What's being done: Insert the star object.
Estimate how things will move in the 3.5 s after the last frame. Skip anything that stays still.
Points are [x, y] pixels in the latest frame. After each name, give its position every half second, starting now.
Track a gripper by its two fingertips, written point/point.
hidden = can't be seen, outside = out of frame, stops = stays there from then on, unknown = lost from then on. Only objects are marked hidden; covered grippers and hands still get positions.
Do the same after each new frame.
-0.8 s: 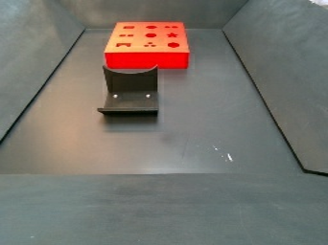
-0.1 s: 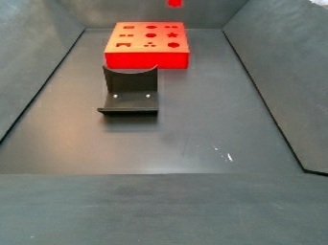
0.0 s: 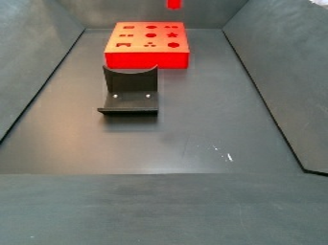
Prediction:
red star peg: [174, 4] [171, 9] [169, 13] [171, 17] [172, 19] [173, 20] [173, 24] [174, 27]
robot gripper: outside outside [165, 1]/[177, 2] [167, 6]/[179, 7] [168, 10]/[181, 11] [169, 13]/[181, 14] [169, 19]/[181, 20] [169, 25]/[181, 26]

